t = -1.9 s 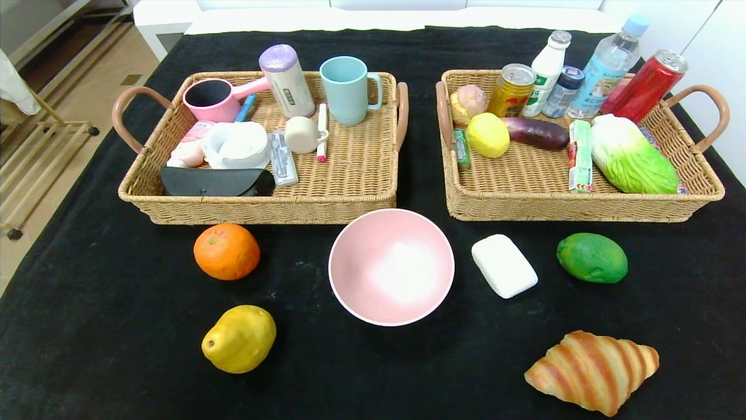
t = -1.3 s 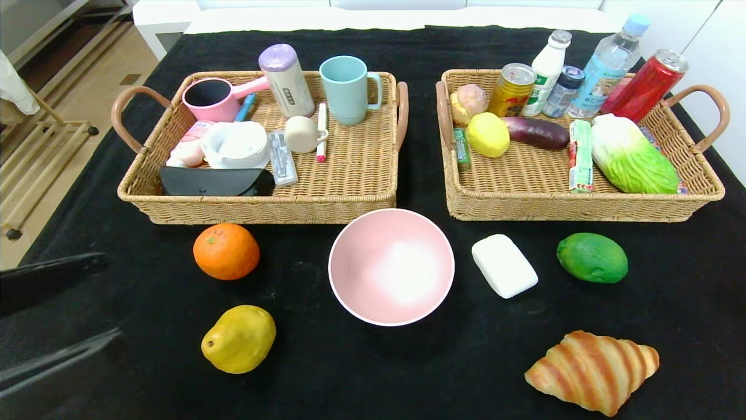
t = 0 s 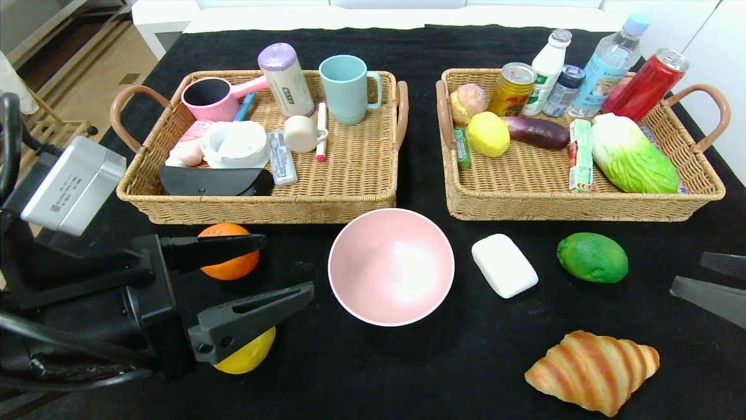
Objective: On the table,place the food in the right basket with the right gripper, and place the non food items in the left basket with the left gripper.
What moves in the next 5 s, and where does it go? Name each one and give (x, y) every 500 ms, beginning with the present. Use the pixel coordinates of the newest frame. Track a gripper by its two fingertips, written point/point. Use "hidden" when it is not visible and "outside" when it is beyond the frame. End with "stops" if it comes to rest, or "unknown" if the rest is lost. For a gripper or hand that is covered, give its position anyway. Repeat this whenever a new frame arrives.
green lime: (592, 258) (592, 258) (592, 258) (592, 258) (592, 258) (592, 258) (592, 258) (592, 258) (592, 258) (609, 256) (631, 254)
robot's left gripper: (267, 242)/(313, 292) (260, 238)/(307, 287) (254, 238)/(300, 289) (254, 239)/(300, 292) (255, 240)/(300, 293) (254, 239)/(299, 293) (253, 239)/(298, 294) (253, 239)/(298, 295) (253, 239)/(299, 294) (248, 241)/(297, 300) (247, 243)/(295, 304)
robot's right gripper: (686, 290)/(705, 264) (673, 264)/(729, 256) (613, 252)/(678, 263) (572, 246)/(638, 255) (558, 252)/(622, 260) (550, 260)/(613, 268) (552, 259)/(607, 266) (553, 262)/(602, 269) (553, 263)/(601, 270) (557, 259)/(607, 266) (581, 265)/(634, 269)

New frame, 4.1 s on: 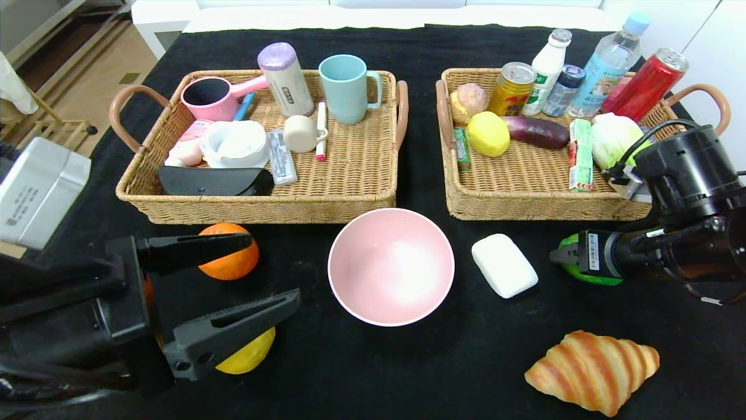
green lime: (592, 258) (615, 256) (637, 254) (653, 222) (619, 176) (591, 145) (573, 143) (560, 152) (538, 154) (540, 167) (541, 166)
robot's left gripper: (253, 241)/(299, 298) (247, 241)/(296, 301) (247, 244)/(296, 304) (247, 245)/(296, 304) (244, 243)/(293, 303) (243, 243)/(292, 304) (242, 243)/(291, 304) (241, 243)/(290, 304) (242, 245)/(291, 306) (244, 249)/(293, 311) (243, 249)/(292, 312)
robot's right gripper: (553, 264)/(602, 270) (562, 265)/(612, 271) (592, 265)/(646, 268) (609, 229)/(665, 231) (573, 189)/(626, 187) (551, 151)/(600, 152) (538, 149)/(585, 151) (532, 153)/(588, 155) (536, 163)/(596, 164) (584, 204)/(660, 227) (616, 283)/(700, 336)

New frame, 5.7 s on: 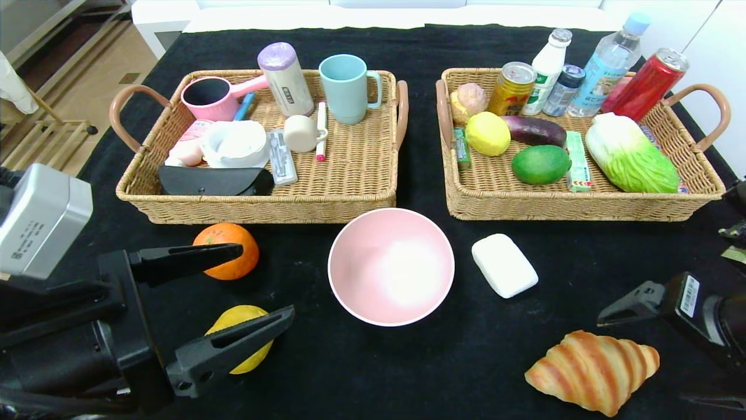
croissant: (593, 371) (593, 371) (593, 371) (593, 371) (593, 371) (593, 373) (592, 377) (595, 373) (598, 370) (612, 361) (633, 322)
robot's left gripper: (244, 251)/(293, 315) (246, 254)/(294, 317) (248, 255)/(297, 318) (249, 257)/(297, 319) (251, 259)/(299, 321) (252, 259)/(300, 321) (252, 259)/(300, 321) (253, 260)/(300, 323) stops
robot's right gripper: (604, 329)/(684, 399) (585, 338)/(662, 405) (569, 340)/(642, 404) (563, 340)/(633, 403) (561, 342)/(632, 404) (558, 344)/(629, 405) (567, 355)/(615, 396) (574, 361)/(607, 390) (573, 362)/(607, 390) (600, 355)/(638, 380) (619, 320)/(658, 332)

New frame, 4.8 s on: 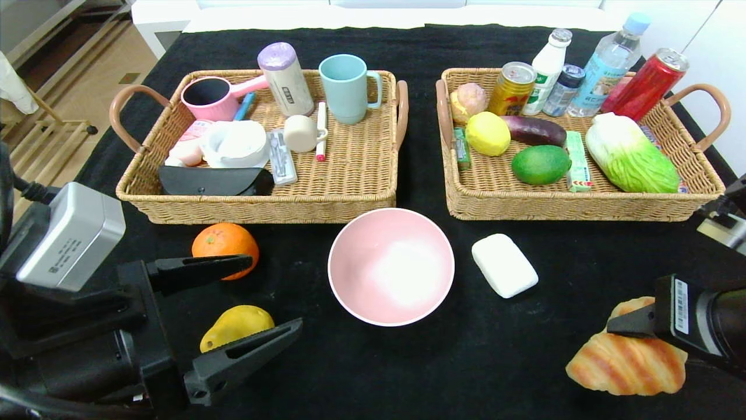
croissant: (633, 349) (633, 283) (632, 225) (616, 171) (589, 127) (567, 111) (558, 112) (550, 113) (533, 127) (535, 122) (535, 121)
robot's right gripper: (616, 331)/(655, 349) (608, 283)/(644, 289) (605, 224)/(640, 224) (589, 167)/(622, 169) (566, 125)/(597, 129) (541, 102)/(570, 107) (529, 107)/(569, 114) (521, 108)/(574, 117) (517, 107)/(575, 117) (523, 102)/(586, 110) (534, 133)/(602, 131)

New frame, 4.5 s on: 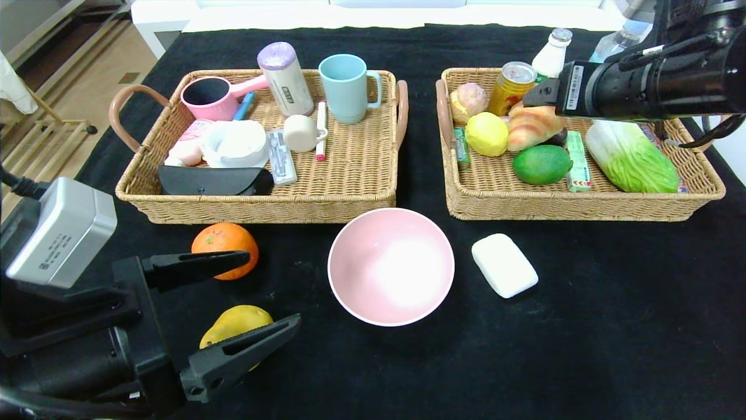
robot's left gripper: (251, 259)/(299, 323) (251, 259)/(299, 323) (249, 257)/(298, 319) (236, 247)/(289, 311) (227, 238)/(282, 306) (227, 235)/(285, 304) (217, 228)/(279, 288) (181, 235)/(248, 278) (138, 235)/(217, 258) (152, 233)/(229, 249) (179, 240)/(248, 249)
robot's right gripper: (524, 102)/(587, 110) (535, 134)/(602, 133) (539, 194)/(595, 178) (550, 268)/(582, 215) (550, 296)/(575, 231) (555, 318)/(578, 251) (562, 329)/(582, 258) (570, 350)/(586, 273) (578, 359)/(593, 280) (582, 354)/(598, 273) (583, 354)/(599, 273)

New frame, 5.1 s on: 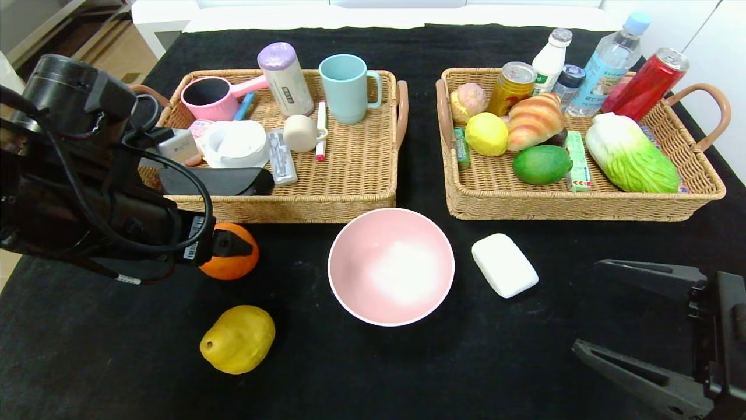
orange: (226, 251) (226, 251) (226, 251) (226, 251) (226, 250) (225, 247) (220, 218) (211, 175) (234, 152) (273, 137) (336, 160)
robot's left gripper: (181, 241)/(250, 249) (193, 245)/(259, 253) (199, 249)/(264, 257) (210, 252)/(253, 258) (211, 254)/(254, 259) (210, 251)/(252, 256) (195, 234)/(241, 240) (188, 178)/(236, 181) (211, 146)/(257, 147) (263, 139)/(308, 142) (332, 160)/(380, 170)
robot's right gripper: (583, 354)/(599, 273) (583, 348)/(600, 270) (583, 345)/(601, 268) (580, 344)/(599, 269) (581, 342)/(600, 269) (580, 344)/(599, 271) (580, 344)/(599, 271) (581, 343)/(600, 270) (582, 342)/(601, 269) (586, 336)/(606, 264) (595, 325)/(616, 254)

